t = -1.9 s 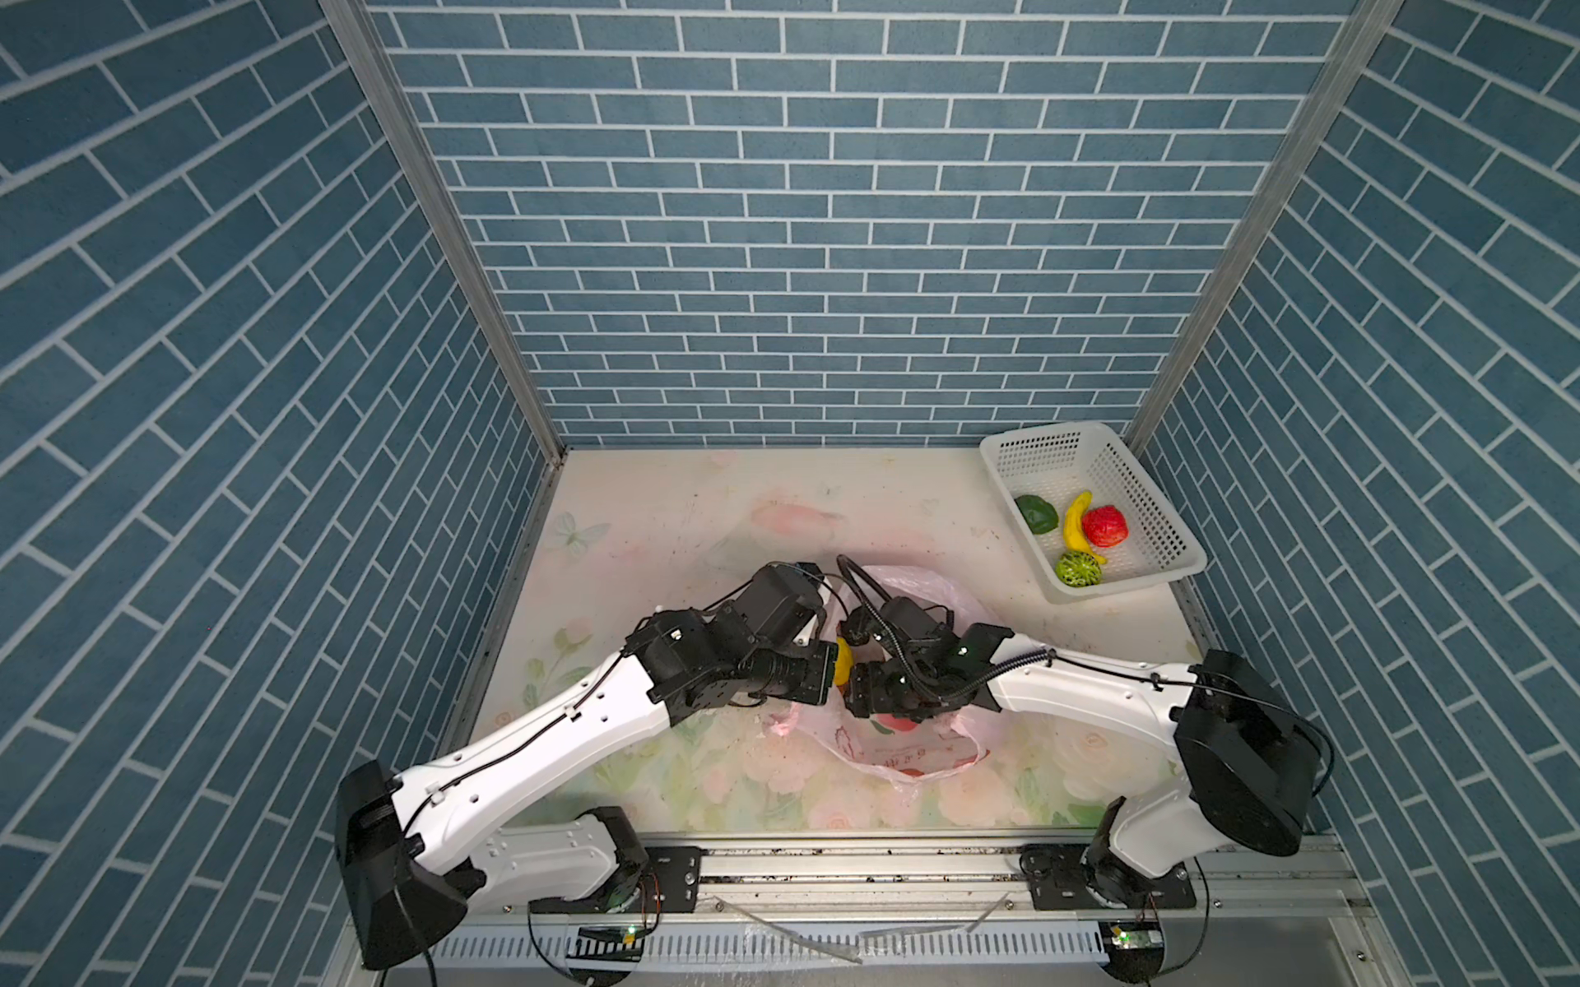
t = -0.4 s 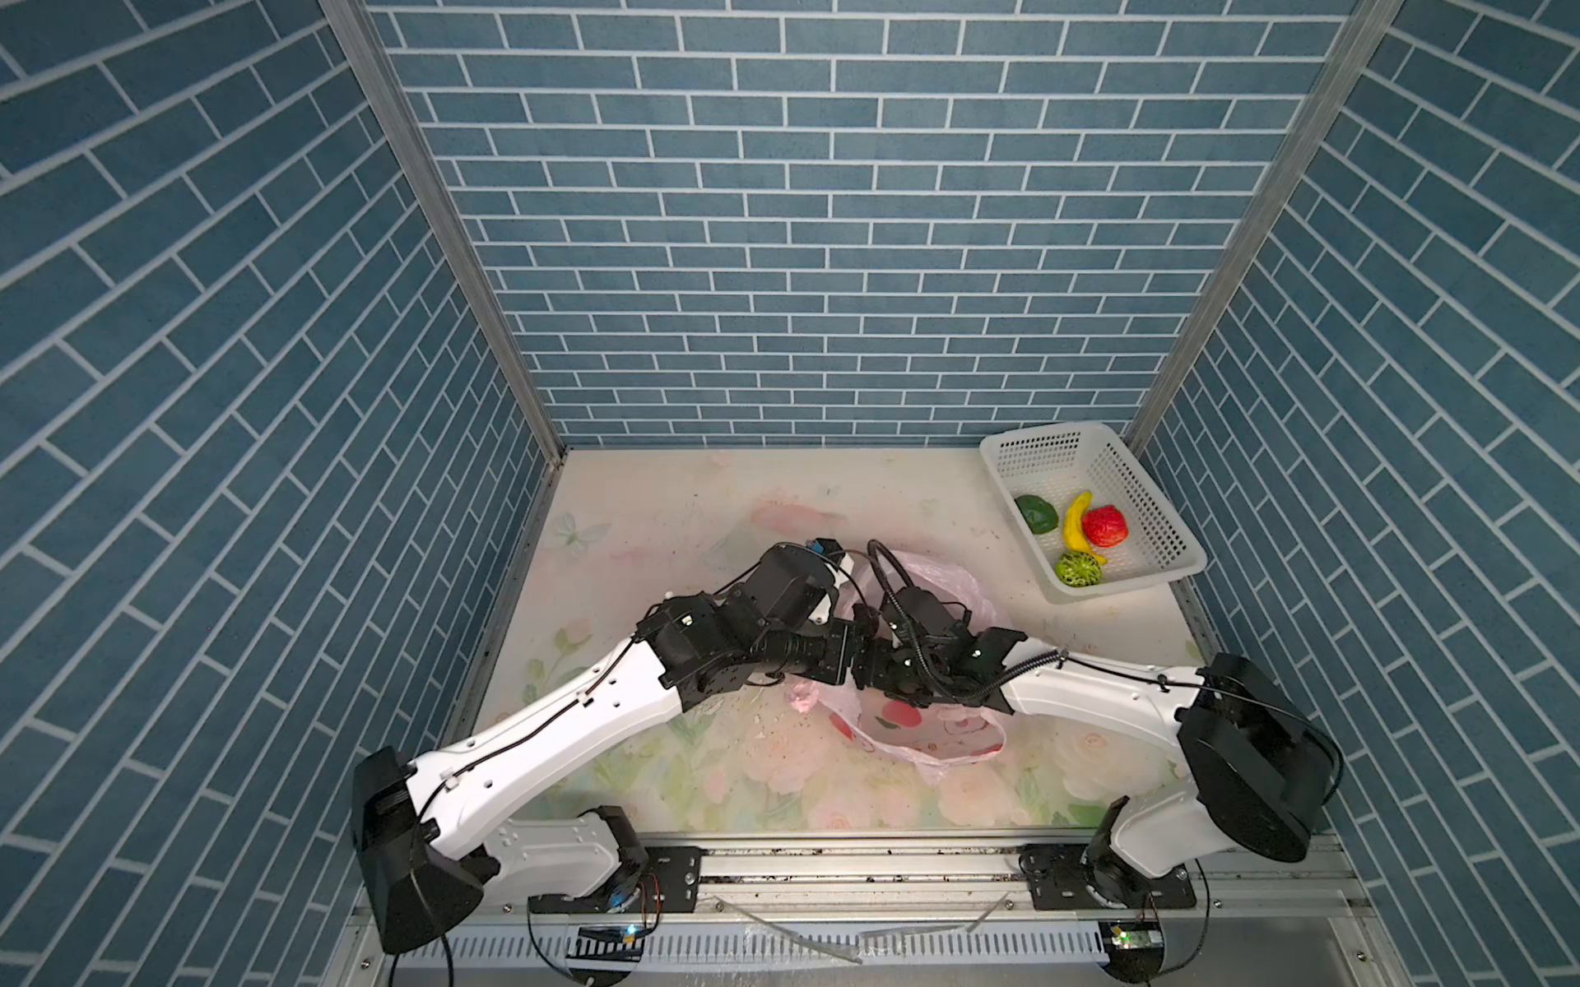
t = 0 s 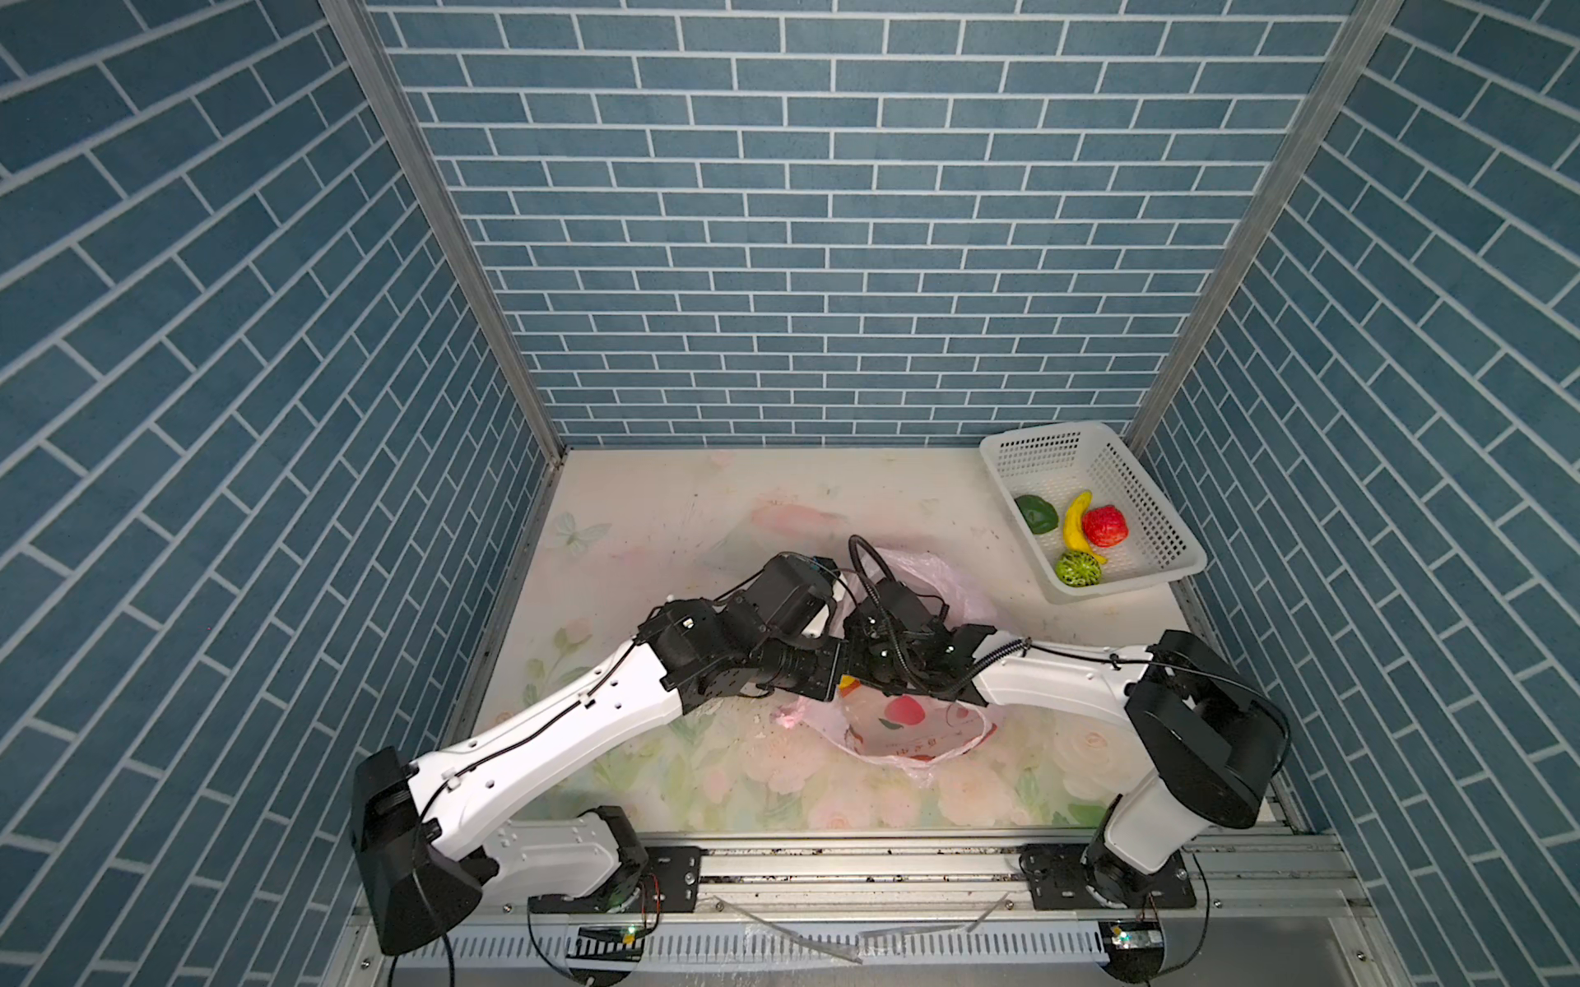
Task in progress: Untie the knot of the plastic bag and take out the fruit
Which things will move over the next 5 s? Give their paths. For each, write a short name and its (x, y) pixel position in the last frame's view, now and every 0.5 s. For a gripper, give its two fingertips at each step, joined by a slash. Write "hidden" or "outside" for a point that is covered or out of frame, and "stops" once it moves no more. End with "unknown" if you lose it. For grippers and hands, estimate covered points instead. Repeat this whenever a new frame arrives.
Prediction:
yellow lemon: (847, 674) (844, 674) (846, 673) (860, 669) (887, 667) (918, 628) (1009, 540) (1079, 511) (1063, 526) (1054, 535) hidden
right gripper: (839, 683)/(842, 644) (834, 679)/(839, 646) (836, 678)/(841, 648) (851, 677)/(853, 646) (880, 684)/(880, 652) (912, 645)/(913, 613) (1000, 553)/(1006, 521) (1076, 516)/(1076, 486) (1083, 508)/(1072, 475) (1050, 531)/(1034, 499) (958, 600)/(945, 575)

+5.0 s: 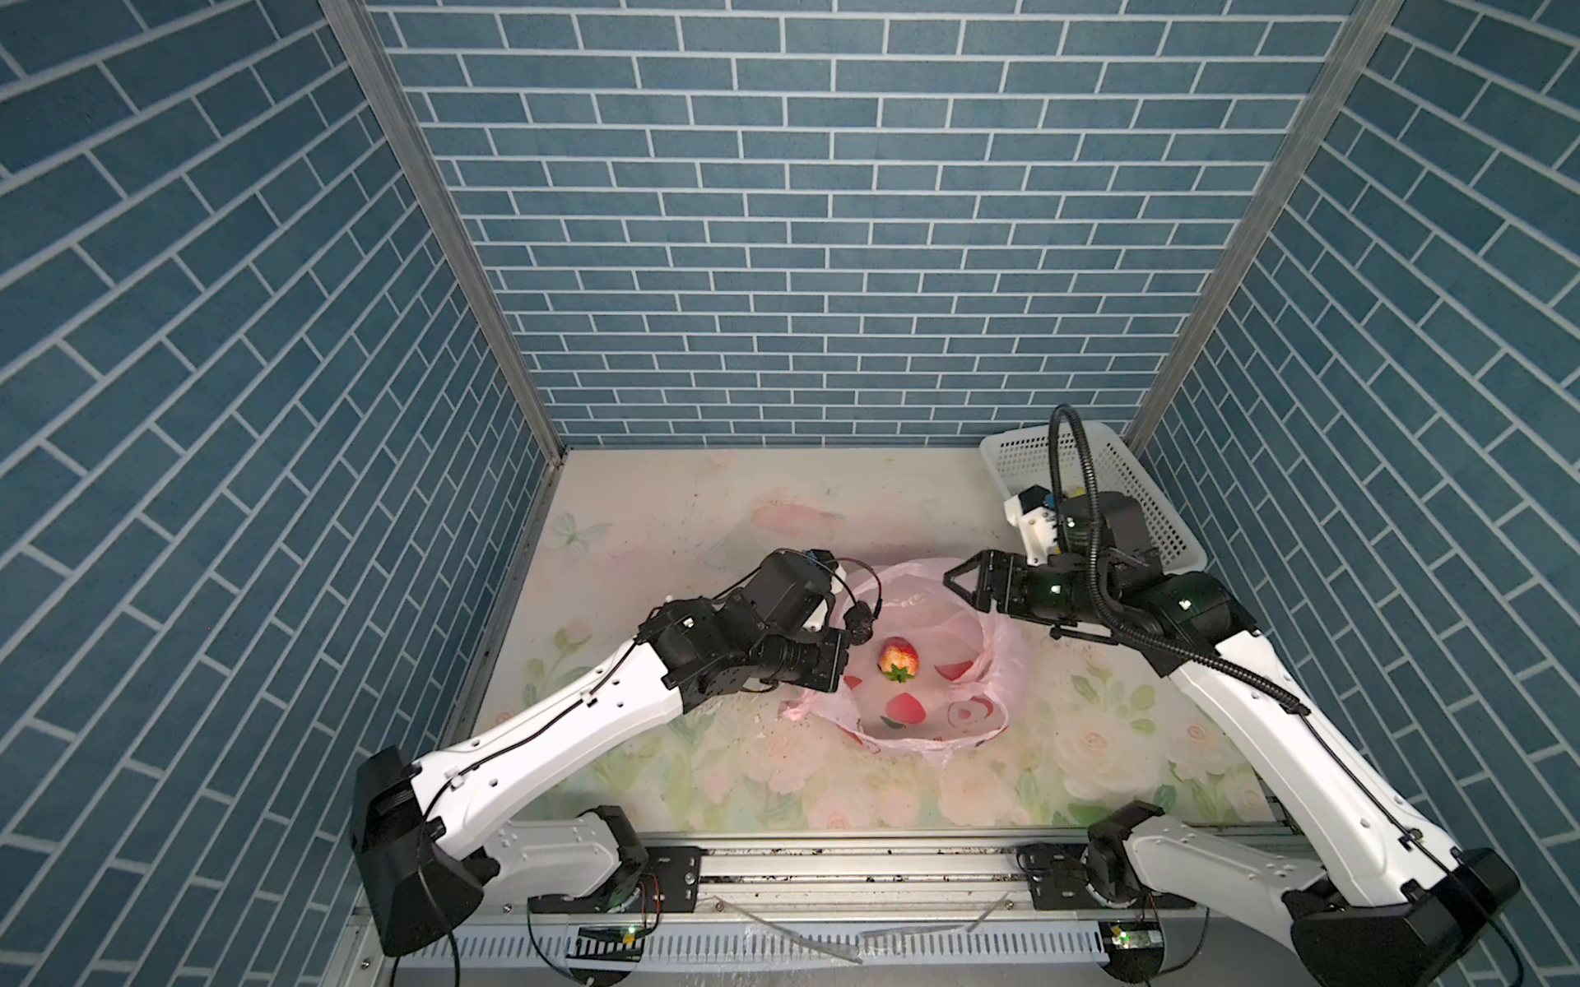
dark brown avocado: (859, 622) (859, 622) (859, 622) (859, 622) hidden hidden hidden hidden (882, 653) (924, 608) (1016, 543)
red and yellow strawberry-like fruit: (899, 659) (899, 659) (899, 659) hidden hidden hidden hidden hidden (904, 617) stops
right gripper: (958, 600)/(945, 575) (894, 666)/(883, 638) (871, 710)/(862, 676) (855, 691)/(853, 650) (848, 657)/(855, 618) (851, 645)/(858, 611) (853, 639)/(860, 609) (859, 653)/(864, 623) (876, 670)/(877, 637) (917, 625)/(921, 592) (1007, 558)/(1014, 528)

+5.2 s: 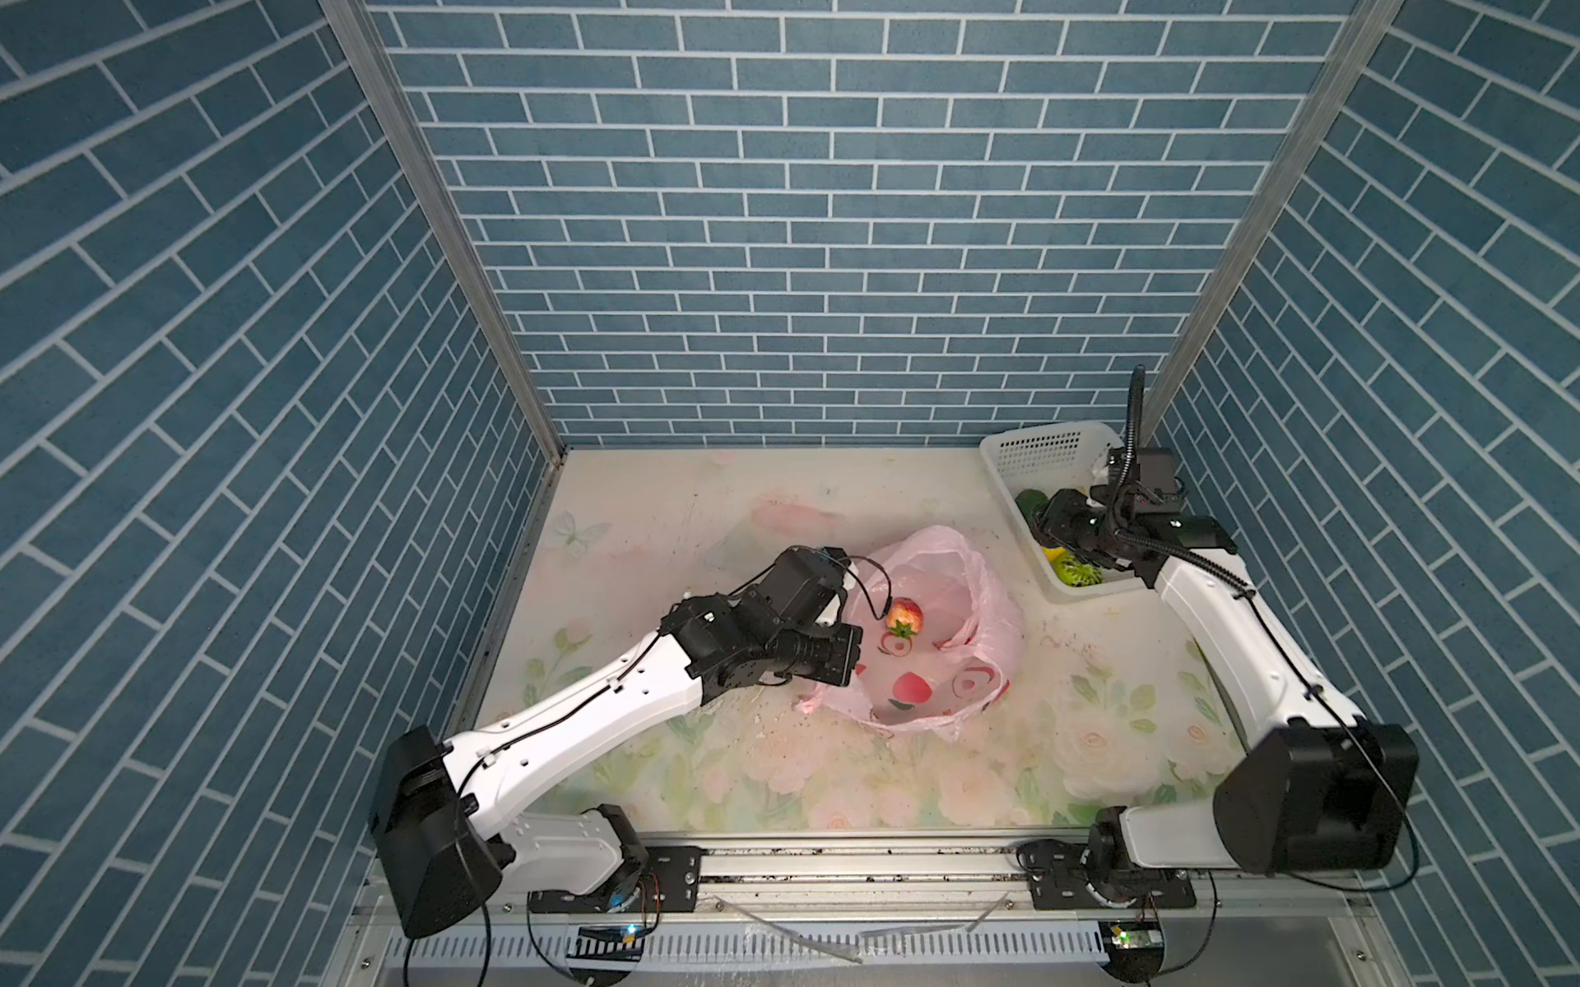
dark brown avocado: (1057, 518) (1086, 486) (1059, 491) stops
right gripper: (1047, 533)/(1054, 503) (1079, 501)/(1081, 471) (1086, 503)/(1071, 469) (1019, 548)/(1007, 516) (952, 593)/(943, 562) (897, 641)/(890, 611) (889, 688)/(884, 654) (883, 691)/(881, 653) (882, 660)/(884, 621) (886, 644)/(890, 610) (886, 638)/(890, 611)

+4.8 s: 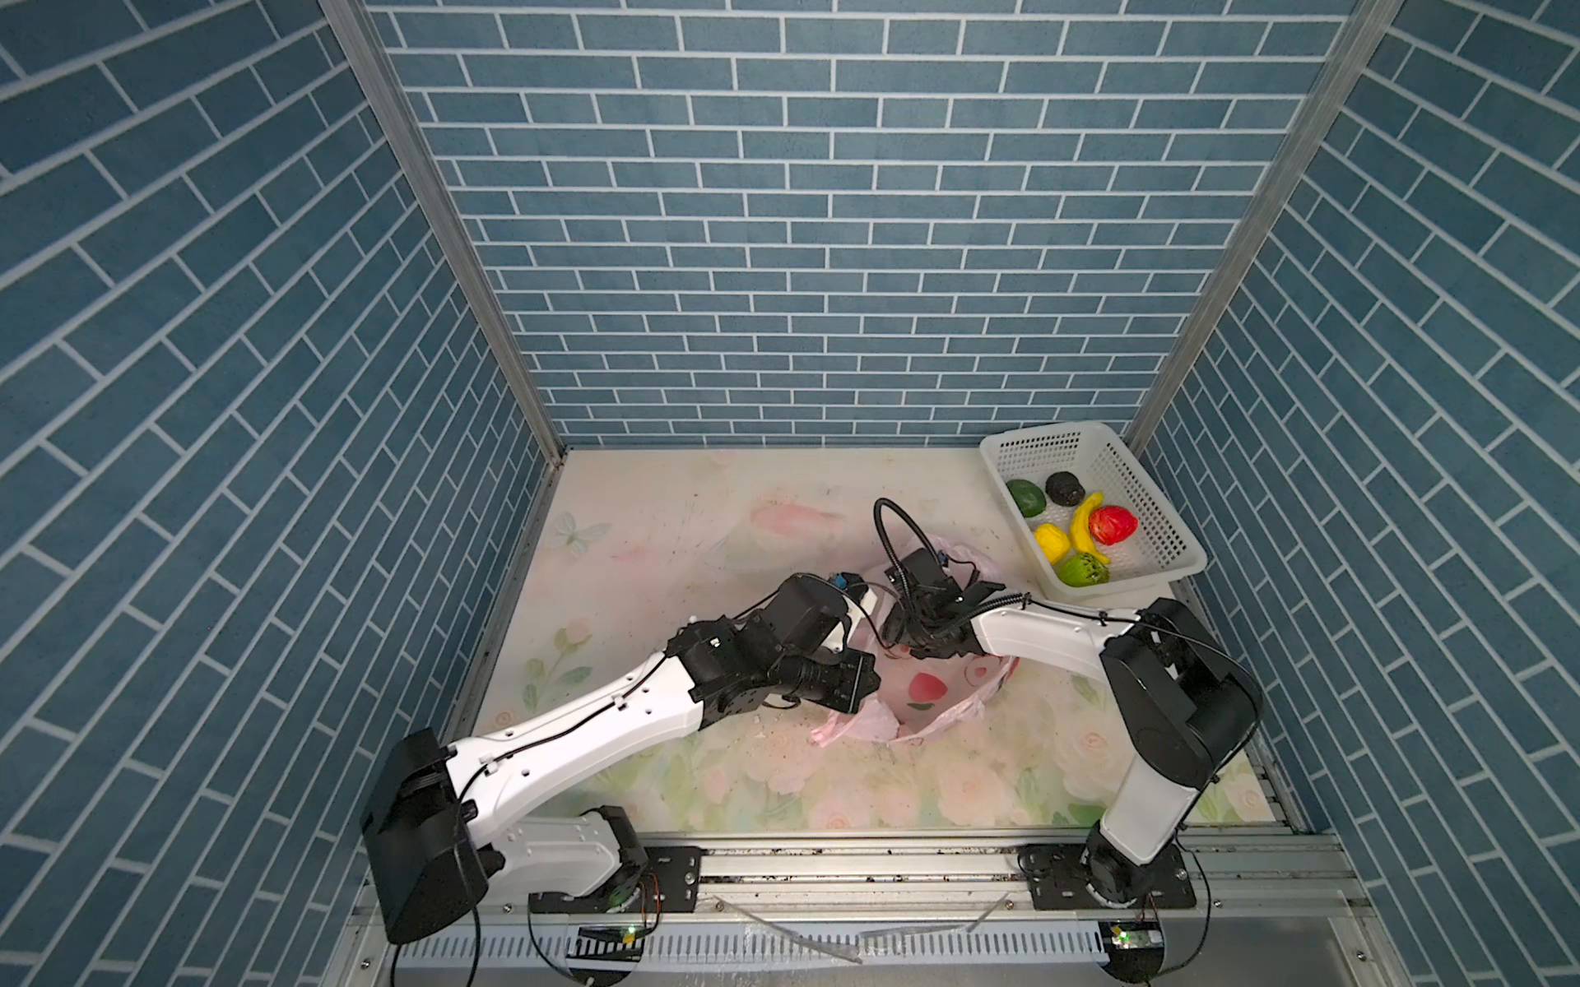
red and yellow strawberry-like fruit: hidden hidden (876, 649) (873, 649) (930, 589) (1024, 535) (1068, 515) (1070, 523) (1054, 521) (1054, 521) hidden
left gripper: (874, 686)/(874, 679) (847, 701)/(849, 693) (821, 681)/(824, 674) stops
right gripper: (886, 639)/(891, 612) (886, 637)/(889, 609) (874, 674)/(877, 644) (875, 673)/(877, 642) (929, 618)/(932, 588) (1016, 557)/(1024, 529) (1061, 524)/(1068, 498) (1078, 516)/(1076, 484) (1072, 508)/(1068, 474) (998, 548)/(995, 516) (915, 636)/(901, 608)

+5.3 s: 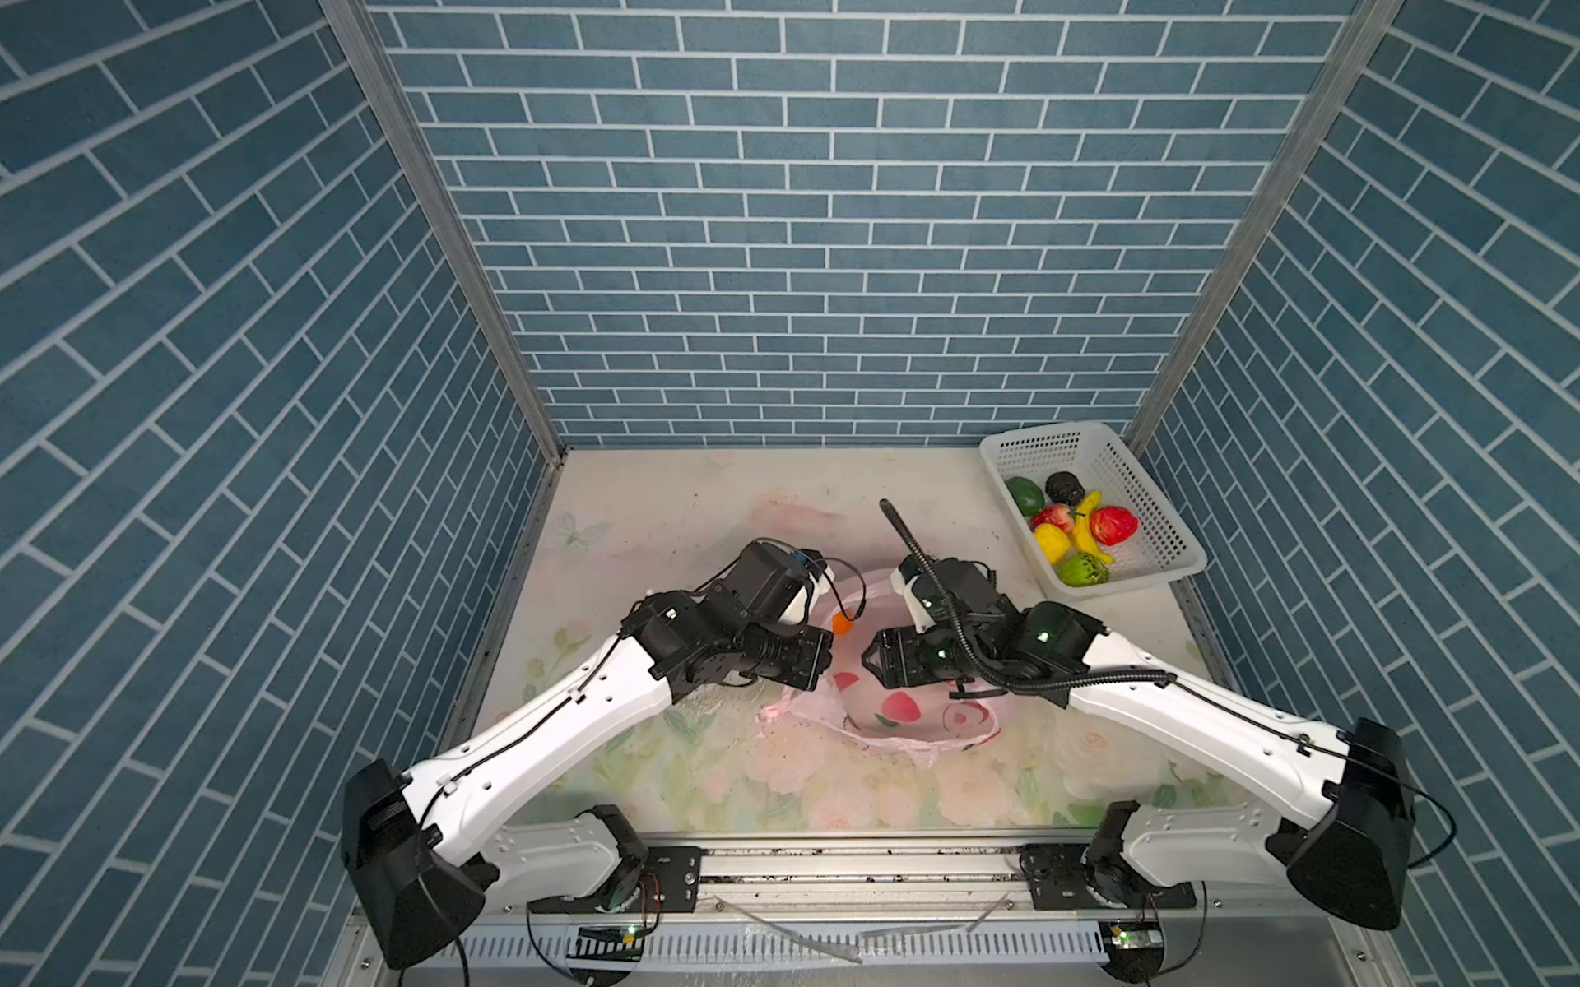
pink plastic bag: (901, 656) (899, 654) (893, 654) (885, 654) (882, 647) (879, 638) (874, 639) (872, 641) (873, 639) (880, 637) (886, 637)
small orange: (842, 622) (842, 628) hidden hidden hidden hidden hidden hidden (836, 642) (846, 670) (862, 671)
right gripper: (876, 679)/(864, 651) (862, 707)/(854, 670) (848, 697)/(844, 658) (835, 678)/(834, 638) (832, 662)/(834, 624) (832, 647)/(836, 612) (827, 642)/(832, 612) (825, 642)/(833, 614) (829, 647)/(838, 620) (840, 674)/(843, 646) (858, 679)/(857, 649)

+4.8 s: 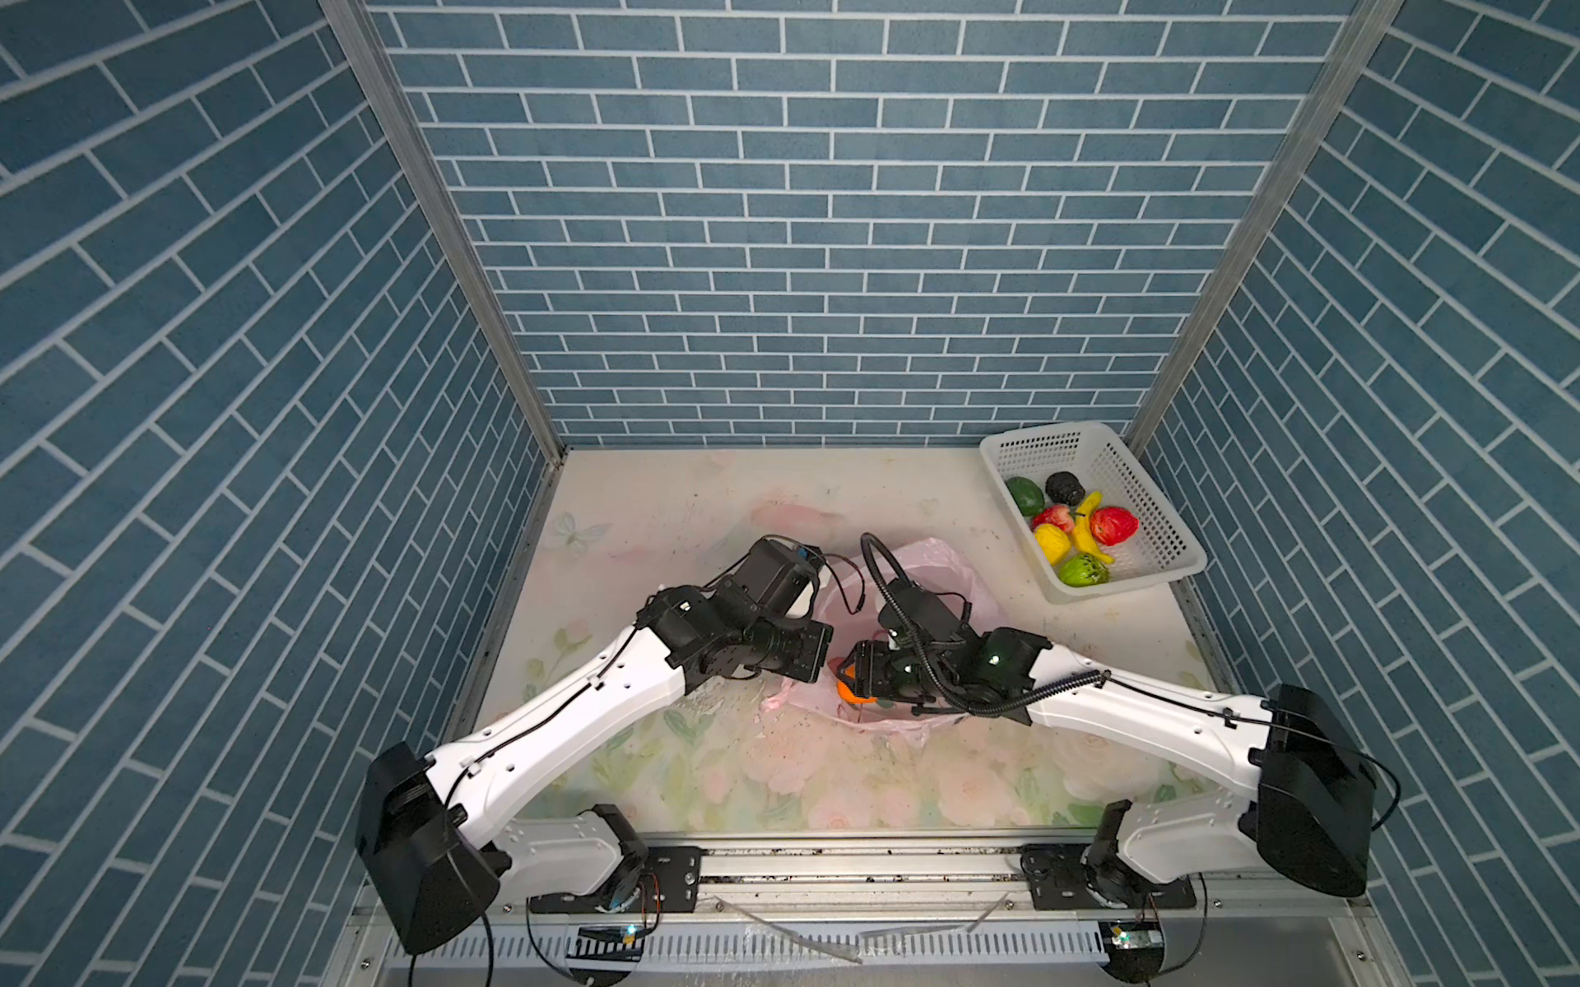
pink plastic bag: (884, 637) (889, 637) (893, 637) (897, 637) (899, 637) (893, 626) (878, 598) (863, 571) (855, 559) stops
small orange: (852, 686) (876, 649) (974, 575) (1059, 532) (1111, 547) (1131, 565) hidden hidden hidden hidden (1147, 559)
left gripper: (825, 659)/(827, 651) (825, 659)/(827, 651) (822, 656)/(824, 648) (820, 652)/(822, 645) (820, 649)/(822, 642) (814, 633)/(816, 626) (799, 593)/(800, 586) (784, 554)/(784, 546) (768, 566)/(774, 540) (743, 615)/(752, 570) (710, 645)/(714, 600)
right gripper: (847, 691)/(847, 661) (874, 661)/(872, 632) (970, 584)/(972, 556) (1056, 538)/(1058, 512) (1105, 541)/(1098, 512) (1101, 550)/(1089, 516) (1069, 561)/(1060, 529) (1037, 573)/(1031, 542) (1022, 580)/(1017, 550) (1021, 590)/(1017, 557) (1031, 601)/(1029, 562)

